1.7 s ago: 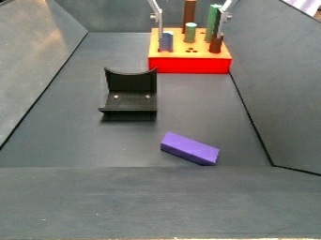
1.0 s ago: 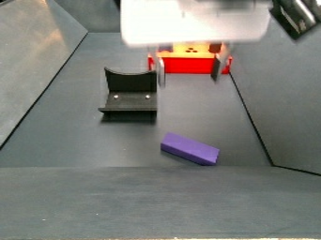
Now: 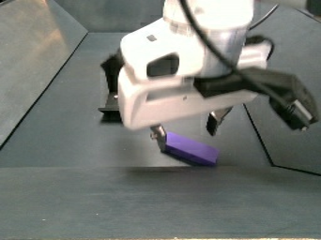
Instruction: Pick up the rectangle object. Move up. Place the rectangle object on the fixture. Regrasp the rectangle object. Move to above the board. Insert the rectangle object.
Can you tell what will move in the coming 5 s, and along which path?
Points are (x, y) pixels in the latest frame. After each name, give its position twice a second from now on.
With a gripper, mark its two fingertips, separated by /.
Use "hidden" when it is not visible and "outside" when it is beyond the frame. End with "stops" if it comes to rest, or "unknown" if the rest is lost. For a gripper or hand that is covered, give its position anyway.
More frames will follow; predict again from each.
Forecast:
purple rectangular block: (190, 149) (190, 149) (190, 149) (191, 148) (192, 144) (193, 137) (194, 128) (196, 114) (199, 93) (184, 61) (163, 26)
gripper: (164, 146)/(206, 134) (165, 154)/(202, 137) (167, 156)/(200, 137) (178, 149)/(192, 140) (177, 146)/(191, 137) (178, 144)/(193, 136) (179, 131)/(194, 123) (179, 116)/(196, 108) (181, 98)/(199, 90) (185, 73)/(204, 66) (153, 30)/(175, 29)

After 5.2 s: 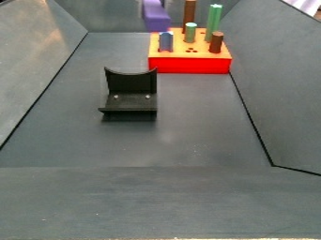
purple rectangular block: (155, 12) (145, 15) (132, 22) (129, 23) (132, 39) (132, 65) (130, 83) (130, 86) stops
gripper: (142, 17)/(163, 18) (133, 19)/(153, 21) (120, 23)/(140, 24) (119, 21)/(139, 22) (121, 29)/(140, 29) (122, 62)/(139, 62) (122, 82)/(138, 82) (110, 76)/(145, 76) (105, 51)/(144, 51) (103, 19)/(144, 17) (105, 8)/(146, 5)

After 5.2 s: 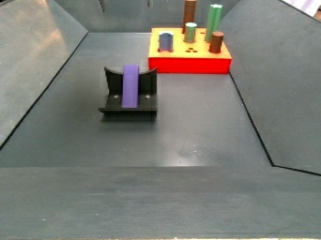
purple rectangular block: (130, 86) (130, 86) (130, 86) (130, 86) (130, 86) (130, 86) (130, 86) (130, 85) (131, 81) (126, 55) (120, 25)
gripper: (105, 9)/(146, 5) (105, 11)/(147, 6) (105, 10)/(148, 6) (105, 8)/(150, 5) (104, 6)/(149, 3) (109, 32)/(151, 29) (113, 61)/(151, 59) (114, 80)/(150, 78) (123, 79)/(140, 78) (118, 56)/(136, 53) (111, 24)/(132, 22)

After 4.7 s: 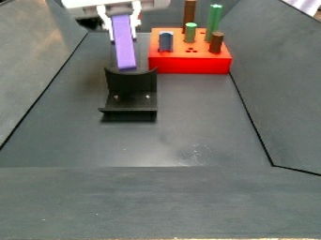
purple rectangular block: (124, 42) (118, 13) hidden hidden hidden hidden hidden hidden (168, 1) (168, 11) (166, 15)
gripper: (115, 43)/(135, 41) (107, 9)/(129, 7) outside outside outside outside outside outside outside (160, 7)/(172, 7) (160, 15)/(172, 14)

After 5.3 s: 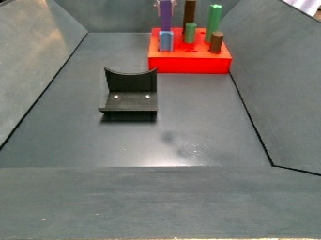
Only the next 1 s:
purple rectangular block: (166, 17) (165, 21) (164, 25)
gripper: (159, 15)/(170, 14) (158, 21)/(169, 21) (158, 23)/(169, 23)

